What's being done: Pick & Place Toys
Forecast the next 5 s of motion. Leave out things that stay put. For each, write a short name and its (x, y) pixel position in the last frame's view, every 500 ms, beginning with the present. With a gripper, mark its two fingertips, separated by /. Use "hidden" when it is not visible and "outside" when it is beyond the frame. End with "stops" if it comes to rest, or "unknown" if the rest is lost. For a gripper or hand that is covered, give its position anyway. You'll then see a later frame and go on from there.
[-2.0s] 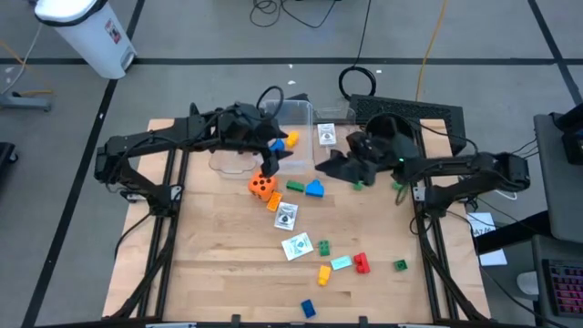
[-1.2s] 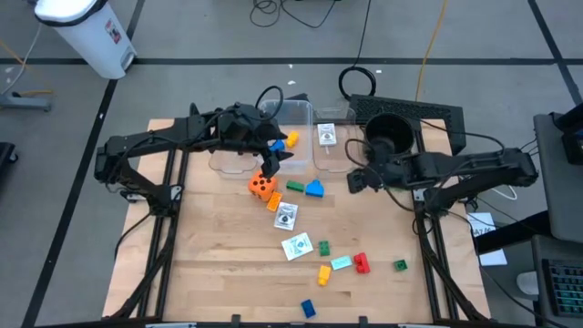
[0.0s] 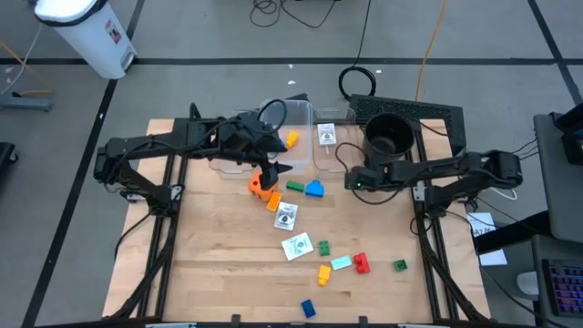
light green toy block: hidden hidden hidden hidden (339, 185) (323, 189) (321, 193) (320, 193) (311, 178) (284, 130) hidden
robot's left gripper: (287, 151)/(292, 167) (287, 150)/(292, 167) (287, 150)/(292, 167) (285, 152)/(290, 169) (298, 155)/(302, 171) (317, 172)/(317, 186) (320, 183)/(319, 196) (319, 190)/(318, 196) (312, 172)/(309, 178) (277, 114)/(279, 121) (291, 109)/(294, 114)
robot's right gripper: (355, 181)/(368, 182) (359, 183)/(373, 184) (364, 184)/(370, 183) (361, 190)/(367, 189) (339, 188)/(341, 185) (322, 198)/(322, 195) (322, 200)/(321, 197) (322, 200)/(321, 196) (328, 200)/(323, 191) (331, 202)/(325, 194) (325, 203)/(322, 195)

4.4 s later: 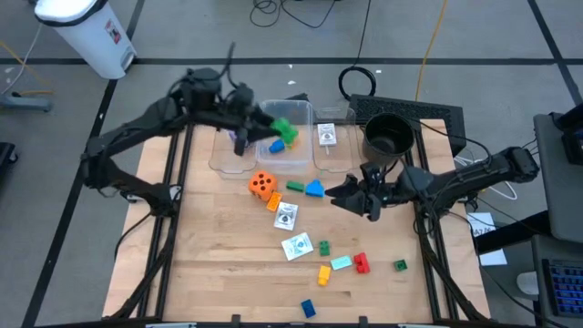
light green toy block: (284, 130) hidden hidden hidden (291, 135) (291, 142) (293, 148) (295, 153) stops
robot's left gripper: (281, 123)/(281, 130) (289, 111)/(292, 116) (288, 103)/(292, 108) (284, 117)/(289, 122) (285, 131)/(289, 136) (284, 136)/(287, 142) (283, 135)/(289, 144) (284, 120)/(291, 131) (251, 79)/(258, 92) (203, 96)/(208, 111) (254, 142)/(254, 155)
robot's right gripper: (331, 201)/(325, 193) (326, 202)/(322, 194) (324, 204)/(322, 196) (322, 203)/(322, 195) (322, 202)/(323, 194) (322, 201)/(323, 193) (322, 201)/(323, 193) (321, 195)/(323, 187) (320, 181)/(323, 174) (320, 174)/(323, 168) (332, 160)/(333, 152)

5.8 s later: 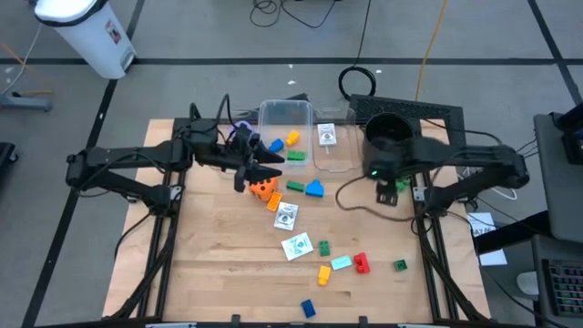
dark green toy brick: (323, 248) (323, 248) (323, 248) hidden hidden hidden hidden (315, 228) (310, 220) stops
robot's left gripper: (285, 161)/(282, 173) (285, 170)/(281, 181) (282, 186)/(279, 197) (282, 182)/(282, 195) (281, 183)/(281, 196) (280, 189)/(280, 202) (275, 188)/(270, 200) (274, 178)/(270, 190) (273, 172)/(270, 183) stops
robot's right gripper: (380, 187)/(382, 171) (345, 218)/(346, 203) (318, 221)/(325, 209) (317, 238)/(328, 229) (315, 254)/(323, 246) (315, 256)/(322, 251) (318, 256)/(325, 253) (314, 230)/(321, 227) (311, 215)/(315, 208) (310, 221)/(314, 209) (305, 223)/(310, 207)

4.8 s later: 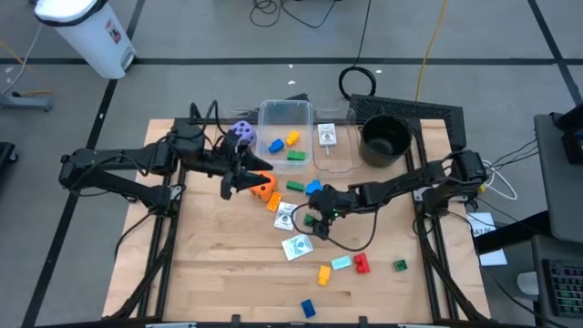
dark green toy brick: (310, 220) (310, 221) (311, 218) (312, 214) (302, 199) (311, 173) (313, 167) stops
robot's left gripper: (274, 168)/(270, 180) (273, 169)/(270, 181) (273, 170)/(270, 181) (273, 170)/(270, 181) (273, 170)/(270, 181) (285, 158)/(289, 163) (307, 161)/(310, 163) (317, 167)/(320, 169) (314, 178)/(319, 180) (315, 172)/(320, 175) (315, 172)/(319, 173)
robot's right gripper: (305, 224)/(309, 208) (307, 227)/(311, 211) (308, 220)/(312, 206) (314, 218)/(318, 209) (300, 200)/(302, 192) (315, 172)/(318, 163) stops

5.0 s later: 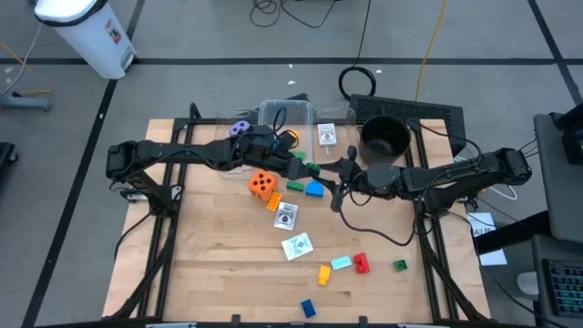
dark green toy brick: (313, 169) (314, 169) (310, 151) (302, 123) hidden hidden hidden hidden (285, 150) stops
robot's left gripper: (315, 172)/(319, 173) (315, 170)/(317, 171) (315, 163)/(316, 164) (307, 121)/(309, 124) (300, 112)/(303, 115) (288, 136)/(291, 140) (286, 147)/(288, 151) (285, 145)/(289, 152) (297, 120)/(303, 131) (290, 81)/(293, 93) (268, 107)/(269, 116)
robot's right gripper: (313, 176)/(316, 167) (313, 177)/(317, 167) (321, 171)/(326, 156) (339, 158)/(346, 143) (328, 158)/(335, 146) (326, 162)/(332, 151) stops

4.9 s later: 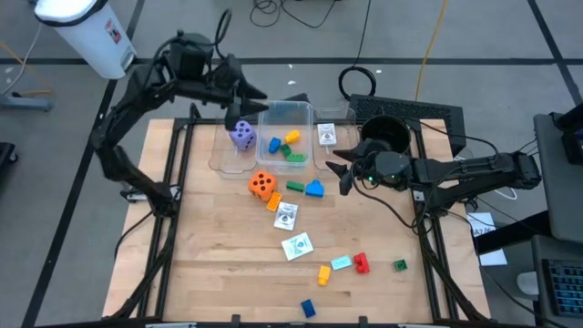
robot's left gripper: (267, 99)/(268, 108) (267, 144)/(267, 149) (257, 188)/(257, 193) (256, 199)/(257, 205) (256, 199)/(257, 204) (258, 191)/(259, 196) stops
robot's right gripper: (326, 162)/(333, 152) (326, 162)/(333, 152) (323, 176)/(327, 165) (340, 189)/(344, 175) (372, 185)/(377, 172) (345, 207)/(347, 193) (347, 226)/(347, 212) (377, 210)/(385, 201) (398, 197)/(407, 187) (407, 195)/(413, 184) (409, 189)/(414, 178)

